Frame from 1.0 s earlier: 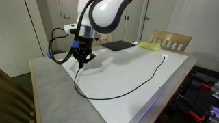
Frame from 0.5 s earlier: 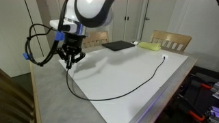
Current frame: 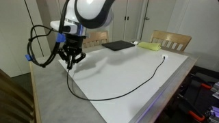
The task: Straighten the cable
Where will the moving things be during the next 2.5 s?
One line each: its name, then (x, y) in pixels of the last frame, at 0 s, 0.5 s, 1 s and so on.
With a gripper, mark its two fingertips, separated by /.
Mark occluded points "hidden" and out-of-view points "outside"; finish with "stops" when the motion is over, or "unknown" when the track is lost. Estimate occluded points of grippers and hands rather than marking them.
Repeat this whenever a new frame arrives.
black cable: (113, 98) (111, 101) (111, 103) (111, 104) (112, 104) (113, 103)
gripper: (69, 68)/(70, 69) (60, 71)/(62, 71) (51, 79)/(54, 79) (49, 79)/(52, 79) (38, 86)/(43, 86) (34, 71)/(52, 71)

